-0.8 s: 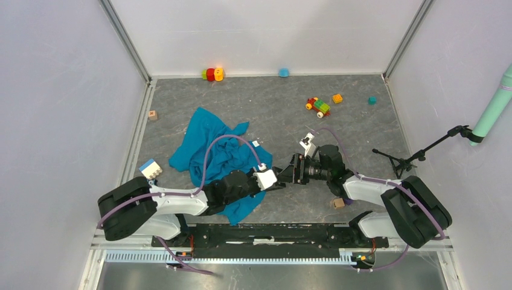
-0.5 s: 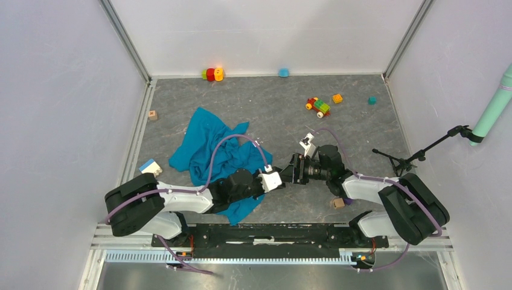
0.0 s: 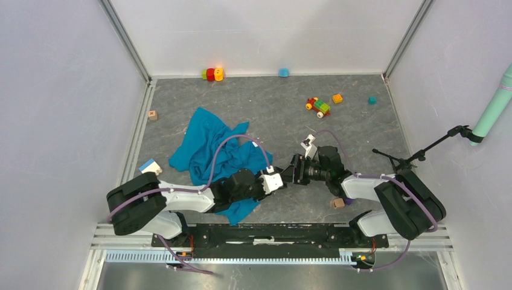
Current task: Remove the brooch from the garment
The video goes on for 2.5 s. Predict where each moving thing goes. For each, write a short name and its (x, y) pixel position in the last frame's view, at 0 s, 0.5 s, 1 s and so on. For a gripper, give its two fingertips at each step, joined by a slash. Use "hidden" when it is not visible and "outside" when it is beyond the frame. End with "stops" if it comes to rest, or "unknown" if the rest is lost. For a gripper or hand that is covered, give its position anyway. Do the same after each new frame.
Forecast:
robot's left gripper: (271, 180)/(274, 189) (262, 169)/(270, 181) (246, 163)/(264, 177) (231, 165)/(252, 176) stops
robot's right gripper: (276, 179)/(284, 180) (288, 175)/(301, 174) (299, 175)/(318, 171) (312, 178)/(331, 174) (315, 167)/(335, 164) (315, 167)/(336, 164)

